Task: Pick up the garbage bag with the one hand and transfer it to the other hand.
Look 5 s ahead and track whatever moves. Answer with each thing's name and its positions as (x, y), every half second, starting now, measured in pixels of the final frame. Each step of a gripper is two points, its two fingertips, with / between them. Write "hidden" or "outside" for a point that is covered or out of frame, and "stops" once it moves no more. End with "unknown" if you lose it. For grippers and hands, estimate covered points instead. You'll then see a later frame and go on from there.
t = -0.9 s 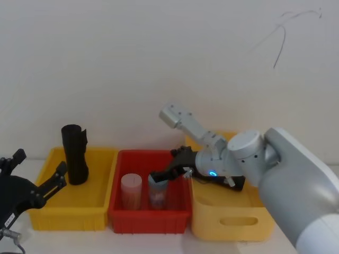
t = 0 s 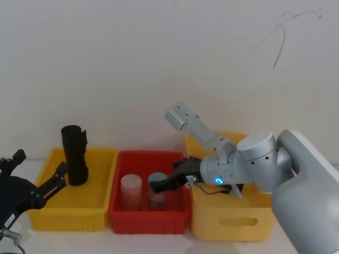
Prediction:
small jar with blue lid: (158, 190) (158, 190) (158, 190) (158, 190) (158, 190) (158, 190) (160, 190) (160, 191) (158, 191) (158, 190) (161, 183)
robot's right gripper: (149, 187)/(171, 168) (145, 188)/(166, 169) (145, 190)/(165, 170) (143, 192)/(164, 173) (143, 193)/(163, 174) (144, 194)/(164, 175) (143, 196)/(163, 176) (144, 195)/(162, 177) (146, 193)/(159, 180) stops

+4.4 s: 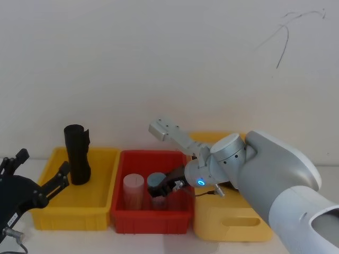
small jar with blue lid: (158, 191) (161, 185) (164, 178) (167, 170) (169, 157) (174, 142) (199, 126) (219, 123) (219, 168) (205, 195) (202, 195)
robot's right gripper: (146, 193)/(159, 180) (146, 193)/(159, 180) (150, 188)/(163, 176) (158, 171)/(173, 161) (161, 156)/(176, 147) (162, 140)/(178, 132) (186, 115)/(203, 108) (213, 112)/(231, 107) (222, 136)/(246, 130) (224, 141)/(251, 135) (225, 140)/(253, 134)

